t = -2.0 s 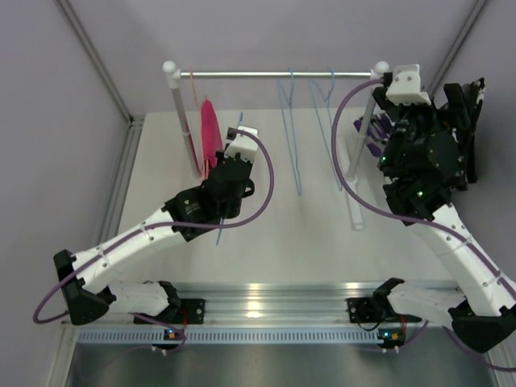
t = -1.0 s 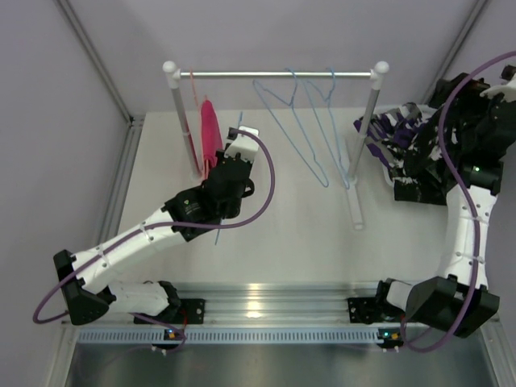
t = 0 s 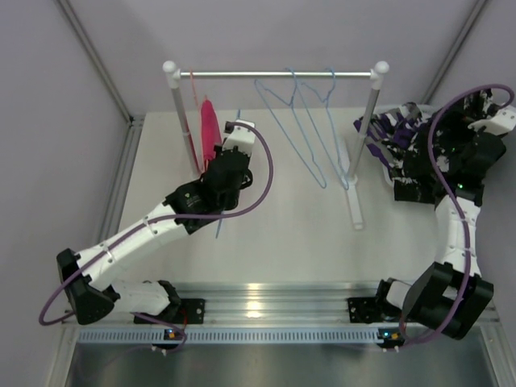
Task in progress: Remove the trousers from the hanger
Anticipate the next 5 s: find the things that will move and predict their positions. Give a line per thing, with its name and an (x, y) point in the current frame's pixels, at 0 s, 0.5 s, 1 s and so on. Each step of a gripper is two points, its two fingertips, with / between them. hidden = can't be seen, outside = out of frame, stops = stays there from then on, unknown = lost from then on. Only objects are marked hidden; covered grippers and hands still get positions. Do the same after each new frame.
black and white patterned trousers: (462, 137) (458, 145) (457, 145) (457, 137) (455, 133) (453, 138) (450, 141) (448, 145) stops
blue wire hanger: (228, 173) (228, 172) (228, 169) (226, 158) (225, 144) (229, 137) (238, 134) (249, 133) (254, 132) (256, 130) (257, 129)
robot's left gripper: (234, 152)/(234, 153) (235, 151)/(236, 151) (235, 151)/(236, 151) (232, 134)/(233, 134) (236, 132)/(237, 132) (236, 122)/(236, 123) (252, 106)/(252, 106) (257, 112)/(258, 112) (250, 116)/(251, 116) (245, 136)/(251, 137) (243, 140)/(252, 142)
robot's right gripper: (436, 113)/(465, 126) (435, 131)/(456, 149) (433, 129)/(452, 147) (428, 80)/(454, 92) (410, 92)/(438, 102) (405, 99)/(432, 109) (395, 106)/(422, 114) (388, 111)/(414, 118) (386, 113)/(411, 120) stops

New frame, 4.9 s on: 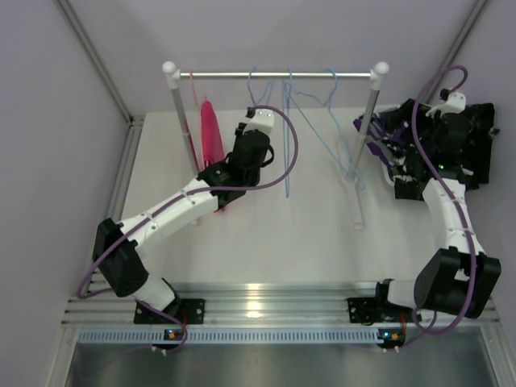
robot's left gripper: (244, 140)/(252, 142) (237, 138)/(252, 141) (234, 128)/(253, 131) (208, 118)/(229, 120) (203, 126)/(223, 127) (200, 124)/(214, 124) (204, 120)/(224, 121) (194, 108)/(216, 110) (184, 114)/(205, 117) (191, 119)/(203, 121) (199, 120)/(203, 121)
robot's right gripper: (385, 114)/(411, 121) (384, 116)/(409, 123) (381, 116)/(406, 124) (378, 117)/(403, 124) (376, 118)/(402, 125) (375, 121)/(400, 127) stops

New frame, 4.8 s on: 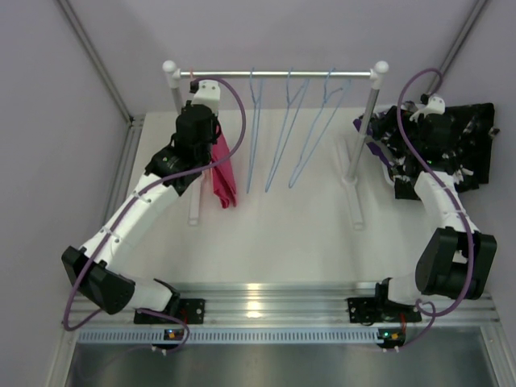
pink trousers: (219, 154) (217, 154) (218, 153) (218, 152) (217, 148) (212, 149) (205, 166) (212, 179) (216, 180) (224, 173) (231, 169)
pink wire hanger: (204, 131) (204, 131) (205, 127) (205, 122) (203, 115) (194, 116) (187, 135) (192, 146) (199, 146) (206, 138) (215, 137)
robot's left gripper: (196, 120)/(204, 121) (199, 121)/(199, 121) (200, 119)/(201, 119) (202, 109)/(202, 109) (200, 96)/(200, 96) (192, 98)/(192, 98) (187, 117)/(187, 117) (193, 131)/(193, 131) (204, 131)/(204, 131) (207, 122)/(207, 122) (226, 124)/(226, 124)
robot's right gripper: (373, 124)/(397, 130) (372, 124)/(397, 130) (372, 124)/(397, 130) (371, 124)/(396, 130) (371, 125)/(395, 132) (367, 127)/(391, 132) (384, 123)/(413, 130) (380, 132)/(412, 131) (321, 156)/(346, 142) (270, 173)/(296, 150) (226, 200)/(250, 175)

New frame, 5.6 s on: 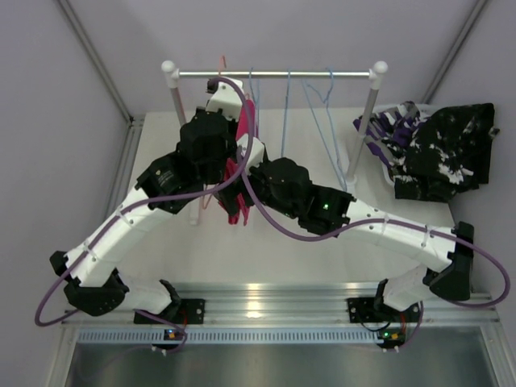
pink trousers: (239, 163) (225, 157) (212, 156) (210, 158) (213, 160) (218, 161) (218, 158) (214, 158) (215, 160) (222, 169) (229, 179)
pink wire hanger: (225, 135) (209, 130) (201, 129) (201, 131) (203, 134) (204, 134) (204, 134) (203, 135) (205, 137) (210, 147) (215, 155)
robot's left gripper: (221, 117)/(222, 117) (202, 111)/(203, 111) (192, 108)/(193, 108) (196, 114)/(196, 114) (196, 115)/(197, 115) (197, 115)/(197, 115) (197, 115)/(197, 115) (196, 117)/(196, 117) (198, 119)/(198, 119) (202, 127)/(202, 128) (207, 135)/(208, 135)
robot's right gripper: (214, 195)/(238, 169) (205, 189)/(225, 167) (201, 184)/(220, 164) (211, 171)/(230, 155) (207, 177)/(225, 161) (204, 180)/(223, 162) (215, 169)/(221, 163) (208, 169)/(220, 159) (210, 166)/(210, 166) (217, 172)/(217, 172) (225, 167)/(225, 167)

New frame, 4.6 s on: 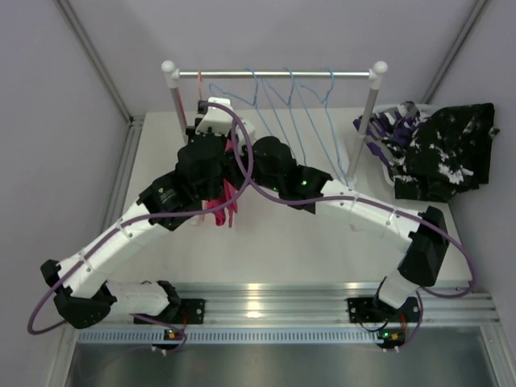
pink trousers: (223, 171) (231, 181) (232, 180) (226, 169) (230, 168) (227, 164) (225, 161) (222, 156) (224, 157) (233, 164) (241, 165)
pink wire hanger: (211, 149) (216, 156) (217, 155) (216, 147) (220, 145) (217, 141) (215, 139) (213, 139) (214, 144) (220, 153) (224, 155)
robot's left gripper: (203, 130)/(203, 130) (207, 135)/(208, 135) (209, 137)/(210, 137) (210, 127)/(211, 127) (215, 126)/(215, 126) (210, 122)/(210, 122) (208, 121)/(209, 121) (207, 121)/(207, 121) (208, 126)/(209, 126) (212, 135)/(212, 135) (218, 136)/(219, 136)
robot's right gripper: (220, 171)/(220, 171) (226, 168)/(226, 168) (230, 173)/(230, 172) (220, 181)/(227, 175) (217, 181)/(230, 172) (214, 172)/(230, 163) (211, 168)/(227, 160) (216, 163)/(222, 161) (223, 163)/(223, 163) (232, 168)/(232, 168) (239, 170)/(239, 170)

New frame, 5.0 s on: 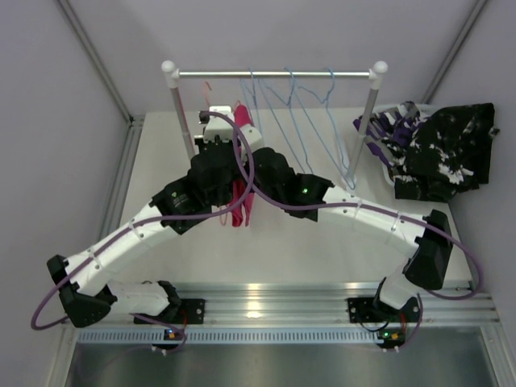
blue wire hanger: (256, 127) (256, 127) (260, 127) (259, 127) (259, 127) (266, 127) (269, 123) (263, 119) stops
pink trousers: (242, 165) (243, 171) (241, 175) (240, 181) (237, 186) (240, 191) (246, 196) (250, 201) (263, 202) (267, 206) (291, 217)
pink wire hanger: (224, 155) (224, 158) (222, 156) (222, 160) (223, 163) (225, 164) (226, 168) (227, 172) (228, 172) (227, 178) (221, 186)
robot's left gripper: (218, 136)/(219, 136) (218, 140)/(218, 140) (210, 141)/(210, 141) (210, 146)/(210, 146) (211, 149)/(211, 149) (212, 152)/(213, 152) (213, 157)/(213, 157) (213, 161)/(214, 161) (214, 166)/(214, 166) (211, 174)/(211, 174) (207, 179)/(207, 179)
robot's right gripper: (240, 170)/(240, 170) (243, 176)/(243, 176) (244, 170)/(245, 170) (242, 172)/(242, 172) (240, 174)/(240, 174) (247, 181)/(247, 181) (255, 193)/(255, 192) (263, 202)/(264, 202) (279, 204)/(279, 204) (287, 203)/(287, 203) (302, 196)/(302, 196)

